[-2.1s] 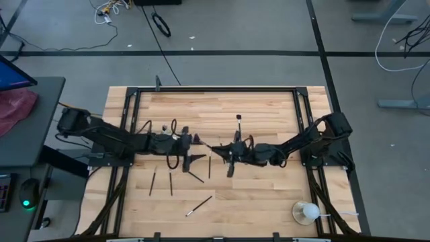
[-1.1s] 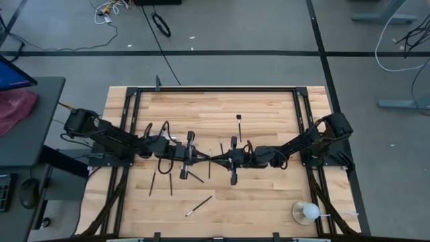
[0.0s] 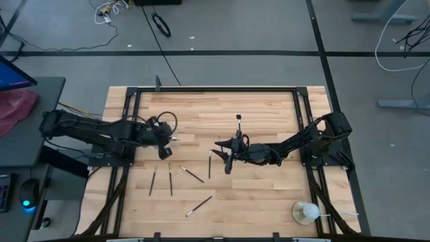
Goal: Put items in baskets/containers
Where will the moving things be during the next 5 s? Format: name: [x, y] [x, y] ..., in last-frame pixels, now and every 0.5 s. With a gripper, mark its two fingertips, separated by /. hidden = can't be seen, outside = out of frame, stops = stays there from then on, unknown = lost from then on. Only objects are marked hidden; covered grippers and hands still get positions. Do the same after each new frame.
flat-top makeup brush: [240, 128] [240, 128] [240, 128] [240, 128] [240, 128] [240, 128] [240, 128] [240, 128] [240, 128] [231, 134] [224, 145]
robot's left gripper: [170, 136]/[171, 138] [172, 136]/[173, 139] [171, 131]/[174, 140] [172, 145]/[174, 151] [181, 138]/[181, 139] [177, 123]/[178, 123] [185, 135]/[185, 135] [191, 146]/[192, 146] [191, 145]/[192, 151] [190, 143]/[193, 153] [200, 148]/[200, 159]
robot's right gripper: [212, 150]/[214, 143] [212, 150]/[215, 143] [212, 150]/[215, 144] [212, 150]/[215, 144] [212, 150]/[215, 144] [212, 150]/[215, 144] [220, 141]/[224, 135] [233, 131]/[240, 126] [239, 130]/[241, 129] [229, 136]/[229, 136] [210, 159]/[210, 159]

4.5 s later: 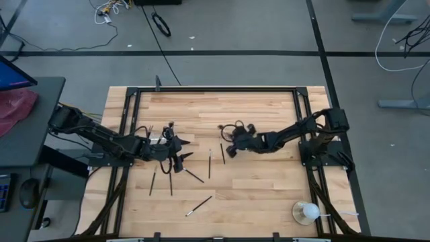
flat-top makeup brush: [231, 134] [224, 145] [217, 156] [213, 163] [206, 158] [191, 148] hidden hidden hidden [159, 134] [159, 134]
robot's left gripper: [190, 143]/[193, 153] [200, 148]/[200, 159] [203, 153]/[201, 166] [210, 158]/[208, 168] [211, 163]/[211, 164] [188, 142]/[188, 143] [162, 132]/[163, 134] [161, 130]/[162, 132] [157, 123]/[161, 127] [172, 122]/[177, 128] [185, 138]/[188, 145]
robot's right gripper: [229, 136]/[229, 136] [210, 159]/[210, 159] [212, 163]/[212, 163] [212, 163]/[212, 163] [211, 164]/[211, 164] [210, 157]/[211, 151] [210, 157]/[211, 151] [210, 157]/[211, 151] [210, 158]/[211, 151] [217, 155]/[220, 149] [220, 148]/[225, 141]

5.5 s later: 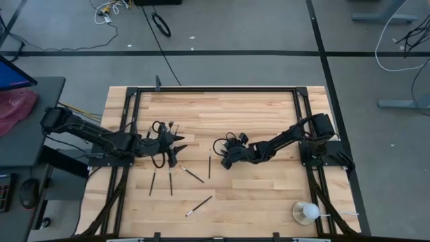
thin black makeup brush: [224, 150] [219, 150] [214, 151] [211, 157] [208, 162] [198, 160] hidden hidden hidden hidden [144, 136]
robot's left gripper: [185, 138]/[187, 145] [185, 139]/[187, 146] [192, 151]/[192, 159] [202, 159]/[200, 170] [207, 164]/[206, 168] [202, 163]/[202, 164] [162, 133]/[162, 134] [150, 129]/[151, 130] [147, 134]/[148, 135] [142, 131]/[147, 134] [151, 123]/[158, 130]
robot's right gripper: [221, 151]/[226, 145] [227, 149]/[227, 149] [208, 154]/[208, 154] [205, 164]/[205, 164] [205, 164]/[205, 164] [207, 161]/[208, 157] [210, 157]/[211, 150] stops

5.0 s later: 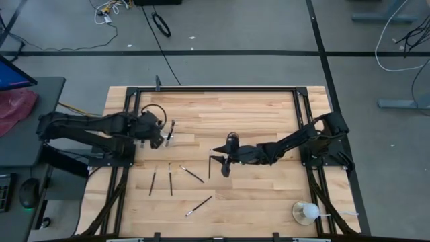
robot's left gripper: [151, 123]/[158, 130] [174, 131]/[179, 140] [175, 135]/[180, 143] [176, 135]/[180, 144] [176, 136]/[181, 145] [183, 142]/[185, 152] [201, 160]/[200, 171] [207, 160]/[205, 172] [207, 165]/[207, 166] [198, 155]/[199, 156] [162, 130]/[163, 131]
robot's right gripper: [211, 157]/[213, 151] [207, 167]/[211, 158] [214, 163]/[215, 160] [214, 160]/[214, 160] [213, 158]/[213, 158] [205, 159]/[205, 159] [206, 168]/[206, 168] [210, 167]/[210, 167] [210, 167]/[210, 167] [210, 161]/[211, 156] [210, 159]/[211, 154]

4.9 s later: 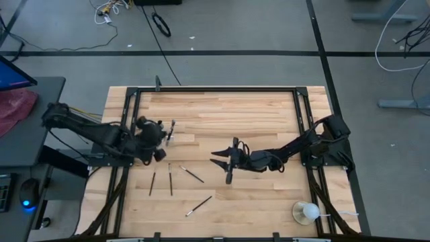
robot's left gripper: [168, 133]/[168, 134] [156, 130]/[157, 131] [155, 131]/[156, 132] [153, 129]/[156, 132] [159, 130]/[163, 134] [171, 142]/[174, 147] [177, 176]/[177, 180] [176, 192]/[177, 194] [173, 181]/[178, 187] [170, 183]/[175, 187] [157, 179]/[163, 183]

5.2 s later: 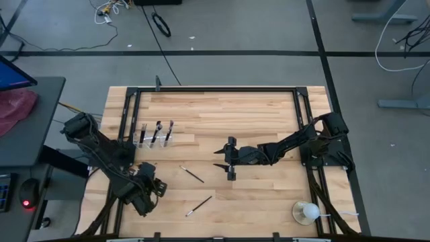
thin black makeup brush: hidden hidden hidden hidden hidden hidden [157, 179] [162, 178] [169, 178] stops
robot's left gripper: [150, 177]/[159, 181] [154, 176]/[161, 178] [155, 174]/[161, 176] [154, 172]/[161, 174] [154, 171]/[161, 173] [154, 171]/[161, 173] [156, 171]/[161, 172] [160, 169]/[160, 169] [174, 166]/[174, 166] [171, 169]/[178, 174] [169, 171]/[177, 176]

